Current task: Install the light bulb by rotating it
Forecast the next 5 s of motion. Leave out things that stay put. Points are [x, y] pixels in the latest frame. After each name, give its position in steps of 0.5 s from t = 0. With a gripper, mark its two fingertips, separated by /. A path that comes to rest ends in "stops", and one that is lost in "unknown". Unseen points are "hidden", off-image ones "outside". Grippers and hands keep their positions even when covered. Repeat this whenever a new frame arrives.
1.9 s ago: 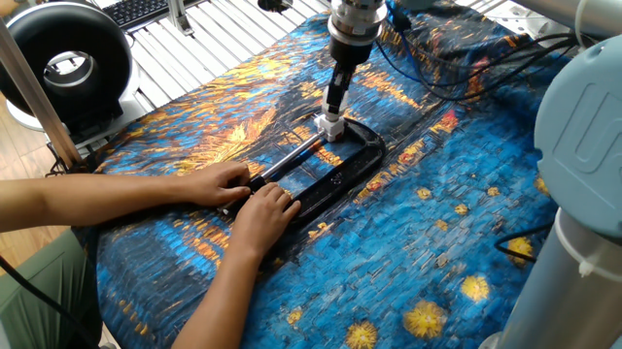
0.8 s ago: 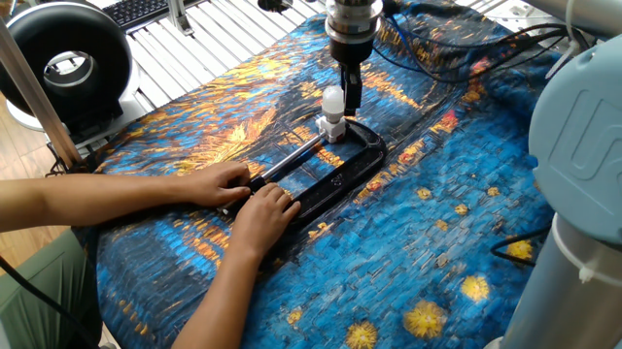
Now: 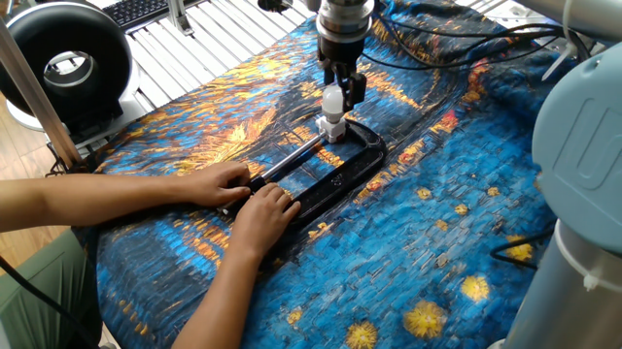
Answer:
gripper: [347, 111]/[330, 86] [344, 112]/[327, 90] [342, 112]/[326, 93] [339, 109]/[328, 96] [336, 107]/[330, 97] [334, 105]/[333, 96] [331, 103]/[333, 96] [331, 105]/[339, 88] [333, 112]/[346, 86] [341, 116]/[349, 91] [348, 115]/[343, 89]

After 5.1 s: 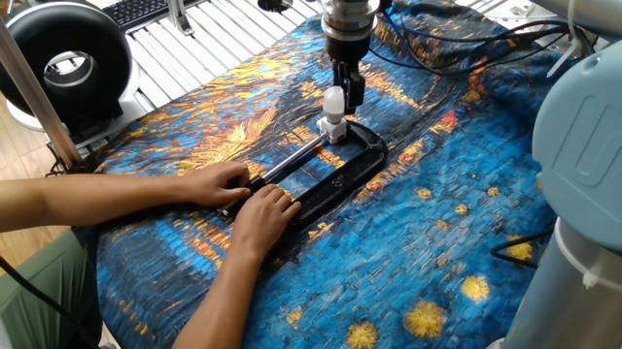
gripper: [348, 114]/[340, 88] [345, 111]/[331, 88] [340, 108]/[330, 91] [335, 105]/[330, 96] [334, 106]/[332, 98] [331, 107]/[332, 100] [329, 108]/[334, 100] [332, 114]/[346, 94] [341, 116]/[353, 97] [349, 107]/[357, 90] [348, 99]/[353, 92]

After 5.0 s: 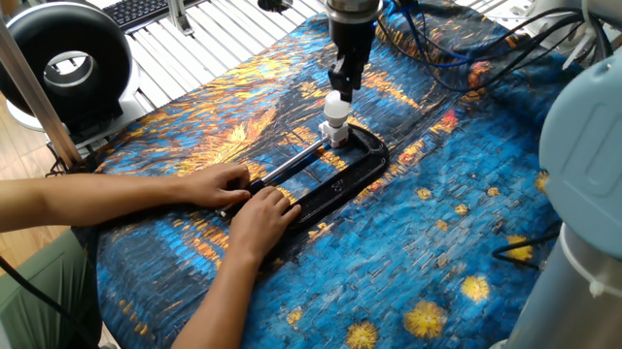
gripper: [348, 99]/[352, 92] [344, 89]/[344, 89] [340, 79]/[340, 79] [342, 78]/[343, 77] [341, 80]/[341, 79] [340, 83]/[340, 82] [339, 84]/[339, 83] [343, 86]/[343, 86] [341, 92]/[342, 91] [328, 88]/[328, 88] [331, 88]/[332, 88]

